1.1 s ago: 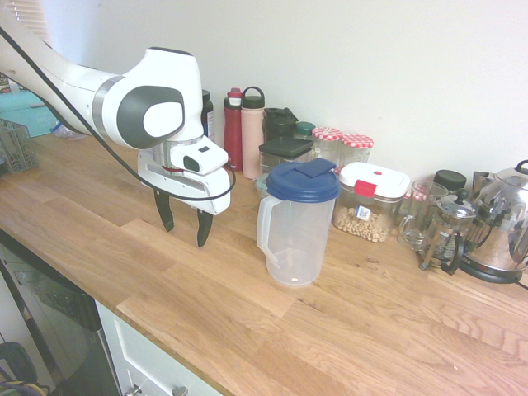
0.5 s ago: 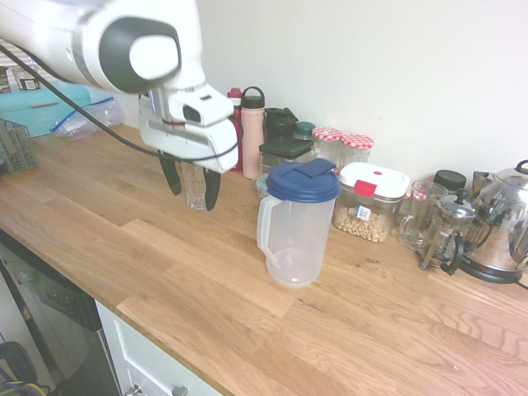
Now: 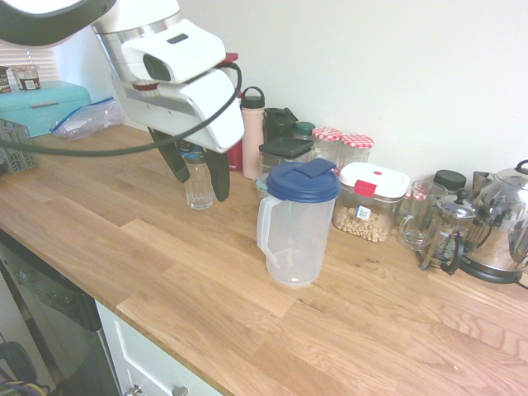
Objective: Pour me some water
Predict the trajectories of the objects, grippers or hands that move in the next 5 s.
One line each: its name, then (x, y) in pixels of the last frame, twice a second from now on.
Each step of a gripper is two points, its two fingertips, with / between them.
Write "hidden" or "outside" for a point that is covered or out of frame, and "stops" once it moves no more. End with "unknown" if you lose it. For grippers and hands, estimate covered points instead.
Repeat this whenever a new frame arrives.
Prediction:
clear pitcher with blue lid: (298, 222) (298, 222) (298, 222) (298, 222) (300, 218) (302, 213) (275, 173) (232, 130) (211, 149) (220, 169) (232, 171)
gripper: (228, 190)/(193, 175) (271, 217)/(233, 202) (288, 217)/(252, 204) (292, 219)/(265, 208) (289, 211)/(277, 206) (284, 211)/(282, 210) (249, 145)/(245, 145) (227, 110)/(224, 110) (215, 121)/(212, 121) (226, 137)/(223, 138) (236, 134)/(233, 136)

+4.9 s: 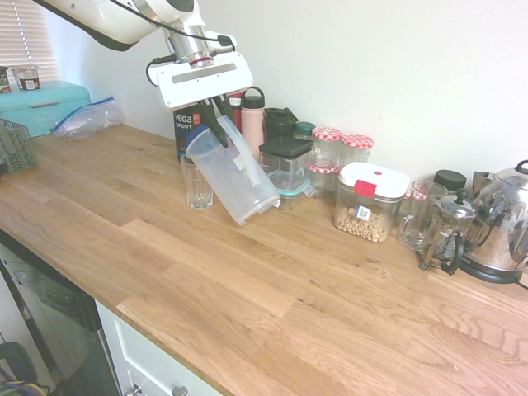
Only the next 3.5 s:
clear pitcher with blue lid: (231, 171) (237, 172) (226, 152) (235, 168) (253, 200) (264, 205) (276, 211) (283, 215)
gripper: (235, 135)/(232, 136) (239, 137)/(237, 138) (229, 118)/(226, 119) (235, 144)/(231, 144) (246, 175)/(242, 175) (267, 179)/(264, 179) (261, 208)/(258, 207) (265, 215)/(262, 214)

